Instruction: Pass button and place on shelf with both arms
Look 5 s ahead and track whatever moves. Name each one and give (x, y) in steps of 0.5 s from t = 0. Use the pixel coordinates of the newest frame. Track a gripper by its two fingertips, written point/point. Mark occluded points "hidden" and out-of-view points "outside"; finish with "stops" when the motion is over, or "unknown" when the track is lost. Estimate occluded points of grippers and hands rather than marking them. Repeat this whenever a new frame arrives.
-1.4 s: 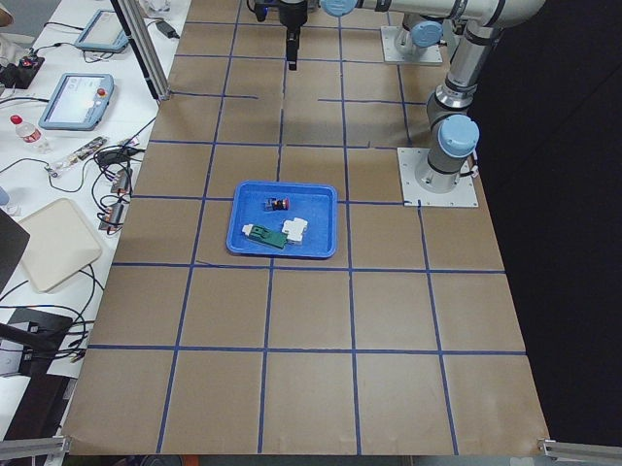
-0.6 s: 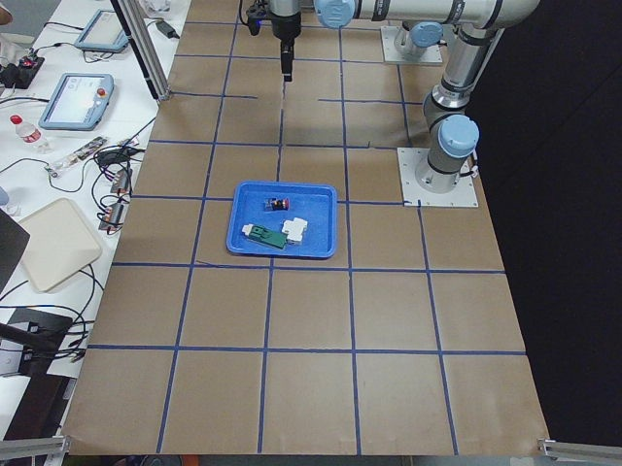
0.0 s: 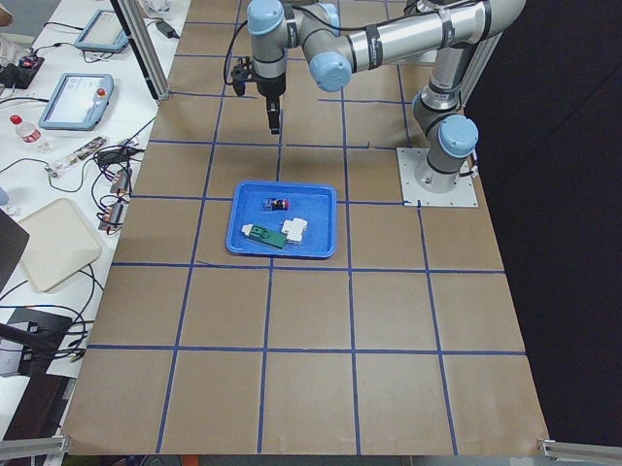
red and black push button: (278, 204) (278, 204) (278, 204) (278, 204) (278, 204) (278, 204) (278, 204) (278, 202) (275, 188) (277, 144) (280, 99)
robot's left gripper: (277, 134)/(276, 113) (284, 188)/(282, 167) (290, 210)/(289, 188) (290, 214)/(289, 193) (291, 214)/(289, 195) (290, 213)/(289, 198) (288, 214)/(287, 199) (288, 212)/(287, 202) (282, 200)/(284, 190) (275, 170)/(283, 162) (271, 113)/(281, 108)

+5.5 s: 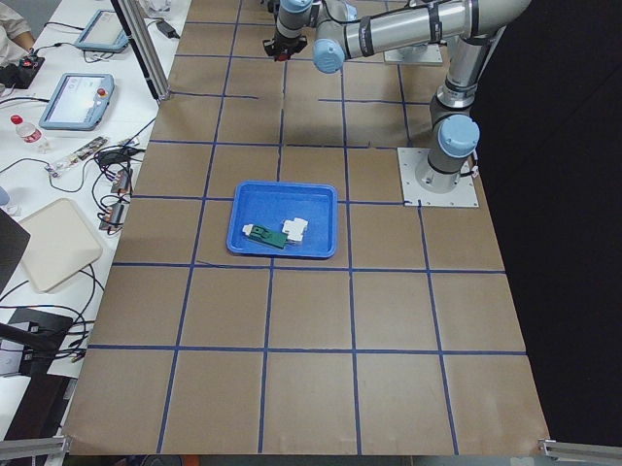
red and black push button: (282, 55) (291, 31) (296, 12) (294, 6) stops
robot's left gripper: (277, 62)/(288, 60) (288, 35)/(299, 36) (288, 18)/(300, 20) (288, 11)/(300, 14) stops

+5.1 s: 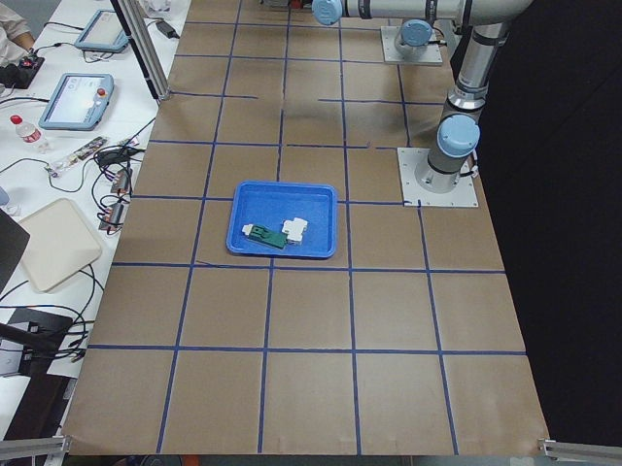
robot's left gripper: (289, 9)/(300, 12) (287, 9)/(301, 12) (282, 7)/(307, 12) (285, 19)/(310, 18) (276, 48)/(300, 40) (271, 67)/(292, 56) (281, 75)/(292, 60) (294, 75)/(294, 56) (295, 71)/(291, 52) stops
robot's right gripper: outside/(304, 1) outside/(302, 0) outside outside outside outside outside outside outside outside outside

